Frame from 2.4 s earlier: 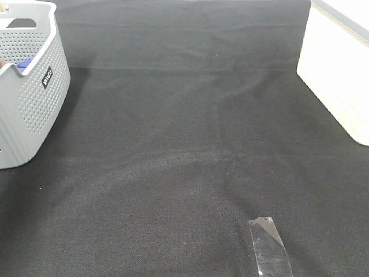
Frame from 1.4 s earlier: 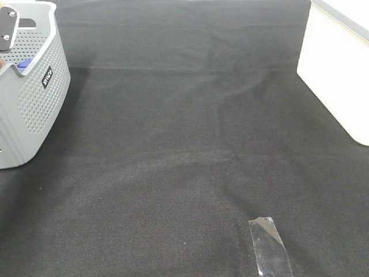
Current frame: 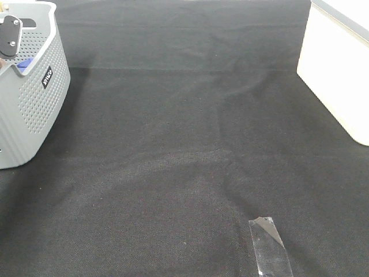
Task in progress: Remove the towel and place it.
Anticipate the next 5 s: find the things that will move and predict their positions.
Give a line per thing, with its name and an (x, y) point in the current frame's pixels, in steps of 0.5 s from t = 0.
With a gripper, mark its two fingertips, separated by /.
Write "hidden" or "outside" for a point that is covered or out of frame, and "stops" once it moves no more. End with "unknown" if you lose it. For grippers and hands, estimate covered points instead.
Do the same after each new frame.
brown towel: (2, 62) (2, 62) (3, 58) (8, 50) (18, 39) (38, 30) (81, 26) (90, 26) (91, 25) (92, 24) (107, 30)
right gripper: outside outside outside outside outside (282, 87)/(283, 73) (208, 39)/(207, 24) (154, 29)/(154, 16) (138, 29)/(138, 19) (150, 30)/(150, 22) (165, 33)/(163, 25)

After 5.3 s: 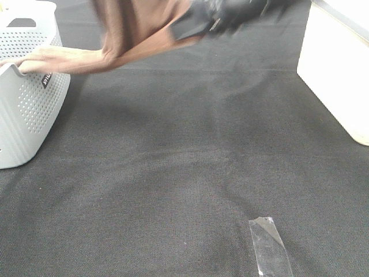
brown towel: (121, 36) (104, 37) (181, 48) (173, 46) (158, 45) (152, 48) (154, 42) (161, 37) (178, 39) (177, 49) (177, 47)

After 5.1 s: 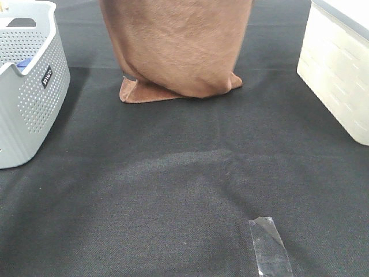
brown towel: (177, 46) (180, 50) (182, 90) (186, 146) (180, 193) (179, 200) (179, 199) stops
left gripper: outside (28, 21)/(32, 17) outside outside outside outside outside outside outside (51, 202)/(67, 198) (63, 155)/(88, 154)
right gripper: outside outside outside outside outside outside outside outside outside (306, 197)/(346, 189) (295, 150)/(332, 148)

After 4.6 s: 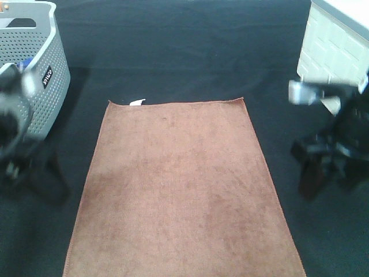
brown towel: (181, 197) (181, 197) (181, 197) (181, 197) (181, 197) (181, 197) (181, 198) (181, 198) (182, 199) (181, 189) (181, 181)
left gripper: (51, 202)/(67, 198) (66, 143)/(93, 143) (82, 85)/(119, 88) (89, 107)/(120, 109) (86, 120)/(116, 118) (94, 125)/(121, 122) (109, 120)/(134, 117) (120, 118)/(131, 117) (123, 116)/(127, 116) (123, 90)/(127, 90) (125, 67)/(128, 65)
right gripper: (306, 197)/(346, 189) (293, 138)/(329, 137) (280, 78)/(312, 85) (255, 94)/(283, 99) (239, 105)/(263, 110) (230, 110)/(253, 112) (218, 108)/(241, 107) (222, 108)/(232, 106) (227, 107)/(230, 106) (226, 79)/(229, 77) (227, 57)/(230, 56)

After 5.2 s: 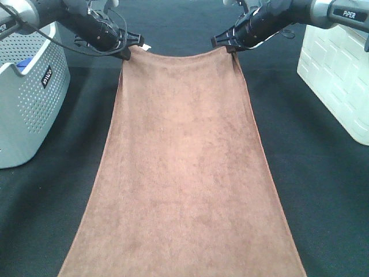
brown towel: (182, 178) (182, 171) (182, 166) (181, 176) (181, 180) (181, 184) stops
left gripper: (126, 59)/(129, 58) (126, 49)/(129, 47) (126, 44)/(129, 42) (127, 56)/(131, 54) (127, 59)/(134, 57) (127, 62)/(137, 60) outside outside outside outside outside
right gripper: (227, 51)/(231, 51) (229, 41)/(233, 41) (232, 38)/(236, 39) (230, 59)/(233, 59) (228, 64)/(233, 65) (227, 68)/(233, 69) outside outside outside outside outside

